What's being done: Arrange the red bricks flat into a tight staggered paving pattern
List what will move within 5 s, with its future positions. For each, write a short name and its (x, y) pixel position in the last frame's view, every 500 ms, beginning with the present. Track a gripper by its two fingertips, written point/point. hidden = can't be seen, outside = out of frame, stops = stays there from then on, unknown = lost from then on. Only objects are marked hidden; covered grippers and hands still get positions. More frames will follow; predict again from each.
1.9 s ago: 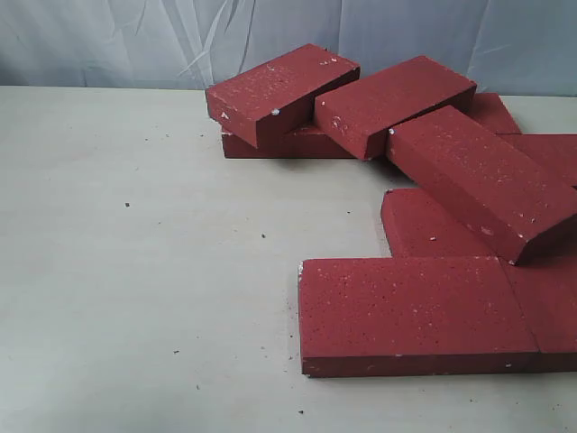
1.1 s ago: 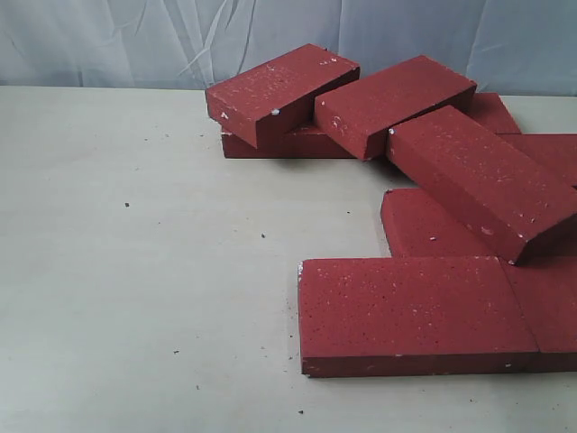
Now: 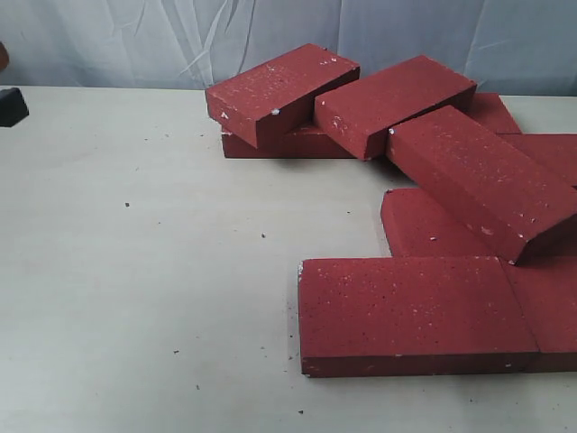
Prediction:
red brick: (487, 182) (487, 182) (487, 182) (487, 182) (487, 182) (487, 182) (489, 183) (490, 185) (497, 183) (507, 179) (427, 188)
robot's left gripper: outside (86, 89)/(86, 89) (200, 138)/(201, 138) (321, 155)/(321, 156) (376, 145)/(376, 145) (263, 104)/(263, 105) (407, 175)/(407, 175) (435, 192)/(435, 192) (458, 197)/(459, 197) (447, 195)/(448, 195) (369, 227)/(370, 227)
robot's right gripper: outside outside outside (539, 116)/(539, 116) (532, 125)/(532, 125) (532, 123)/(532, 123) (525, 134)/(525, 134) (511, 165)/(511, 165) (521, 160)/(521, 160) (514, 135)/(514, 135) (410, 136)/(410, 136)

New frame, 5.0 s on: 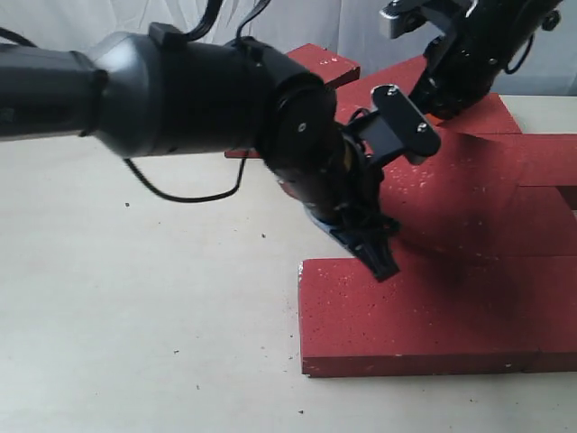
red brick: (427, 188) (307, 212) (276, 225) (261, 228) (261, 228) (261, 228) (261, 228) (253, 213) (245, 202) (243, 207) (243, 208)
robot's left gripper: (369, 227)/(370, 227) (286, 265)/(286, 265) (231, 256)/(231, 256) (217, 248)/(218, 248) (84, 146)/(85, 146) (97, 178)/(97, 178) (150, 193)/(150, 194) (175, 202)/(175, 202) (164, 197)/(164, 197) (144, 193)/(144, 193) (144, 196)/(144, 196)
robot's right gripper: (410, 136)/(410, 136) (307, 170)/(307, 170) (279, 182)/(279, 182) (289, 157)/(289, 157) (367, 134)/(367, 134) (375, 249)/(375, 249) (366, 262)/(366, 262) (346, 234)/(346, 234) (341, 186)/(341, 186) (343, 190)/(343, 190) (271, 227)/(271, 227)

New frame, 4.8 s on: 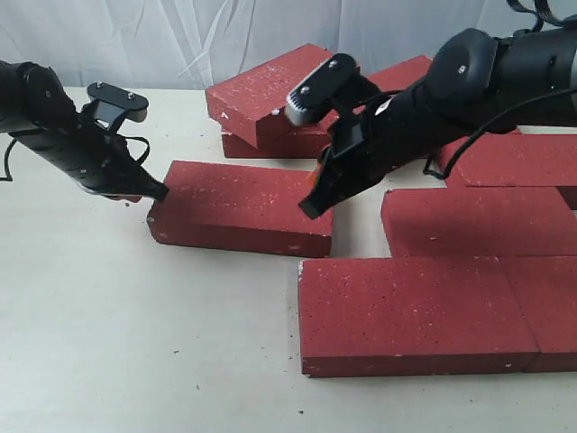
red brick: (243, 208) (243, 208) (243, 208) (250, 205) (266, 197) (282, 189) (291, 184) (296, 180) (300, 177) stops
robot's left gripper: (142, 196)/(142, 196) (145, 198)/(145, 199) (148, 201)/(148, 201) (163, 199)/(164, 199) (178, 185)/(178, 185) (187, 177)/(187, 177) (207, 164)/(207, 164) (202, 176)/(202, 176) (221, 178)/(221, 178) stops
robot's right gripper: (315, 182)/(315, 182) (231, 274)/(231, 274) (251, 260)/(251, 260) (254, 244)/(254, 244) (274, 222)/(274, 222) (278, 217)/(278, 217) (264, 205)/(264, 205) (279, 221)/(279, 221) (303, 218)/(303, 218) (302, 216)/(302, 216) (327, 240)/(327, 240)

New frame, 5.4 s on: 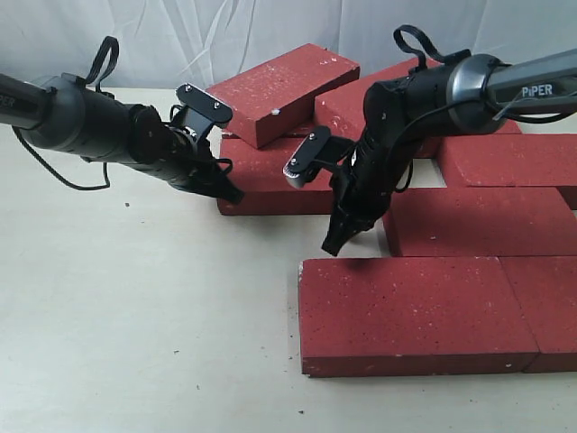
red brick: (302, 177) (302, 176) (303, 175) (305, 175) (312, 175) (323, 176) (325, 175) (327, 175) (335, 174) (352, 175) (363, 175)
robot's left gripper: (222, 182)/(223, 182) (222, 182)/(223, 182) (226, 178)/(226, 179) (226, 179)/(227, 179) (231, 179)/(231, 179) (238, 182)/(238, 182) (239, 180)/(239, 180) (227, 179)/(228, 179) (250, 179)/(250, 179) (267, 188)/(267, 188) (285, 186)/(285, 186)
robot's right gripper: (342, 235)/(342, 235) (333, 217)/(333, 217) (332, 215)/(332, 215) (340, 212)/(340, 212) (346, 208)/(346, 208) (352, 202)/(352, 202) (375, 198)/(375, 198) (390, 196)/(390, 196) (451, 180)/(451, 180) (453, 164)/(453, 164) (451, 158)/(451, 158)

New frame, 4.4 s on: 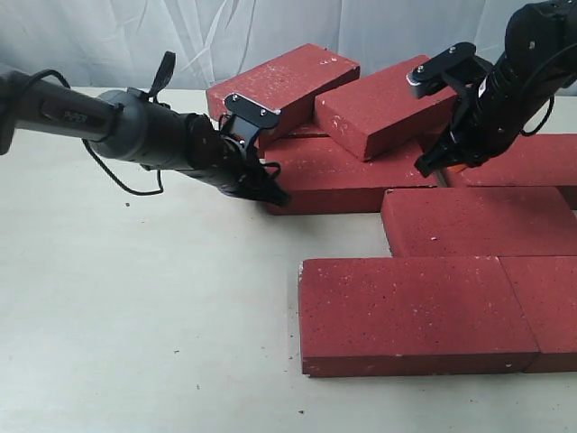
red brick: (350, 175) (361, 175) (372, 174) stops
red brick: (395, 106) (395, 106) (395, 106) (395, 106) (395, 106) (395, 106) (395, 106) (399, 99) (410, 73) (413, 72) (392, 106)
robot's left gripper: (266, 188)/(266, 188) (280, 186)/(280, 186) (297, 186)/(298, 186) (293, 201)/(293, 201) (258, 181)/(258, 181) (295, 128)/(296, 128) (308, 133)/(308, 133) (332, 132)/(332, 132) (336, 97)/(336, 97) (322, 99)/(322, 99) (284, 123)/(284, 124)
robot's right gripper: (452, 168)/(452, 168) (451, 159)/(451, 159) (449, 157)/(449, 157) (441, 160)/(441, 160) (450, 84)/(450, 84) (477, 42)/(477, 42) (470, 71)/(470, 71) (463, 86)/(463, 86) (485, 46)/(485, 46) (506, 47)/(506, 47) (488, 99)/(488, 99)

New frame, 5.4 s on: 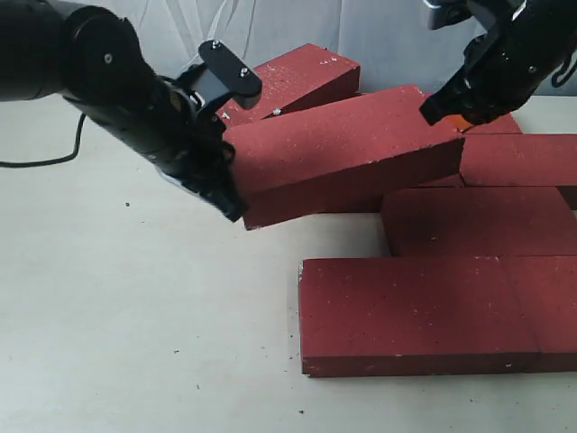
red brick: (343, 156) (265, 192) (183, 206) (188, 218) (186, 229) (185, 234) (182, 234) (180, 234) (190, 234) (195, 238) (197, 239)
robot's left gripper: (237, 187)/(237, 187) (160, 212)/(160, 213) (95, 194)/(96, 194) (95, 227)/(95, 227) (59, 207)/(59, 207) (71, 207)/(72, 207) (83, 216)/(84, 216) (85, 225)/(85, 225) (103, 231)/(104, 231) (106, 236)/(106, 237) (106, 242)/(107, 242)
robot's right gripper: (434, 137)/(434, 137) (360, 184)/(360, 184) (285, 238)/(285, 238) (285, 227)/(285, 227) (296, 228)/(296, 228) (303, 217)/(303, 217) (289, 223)/(289, 223) (287, 227)/(287, 227) (290, 230)/(290, 230) (300, 233)/(300, 233) (305, 232)/(305, 232)

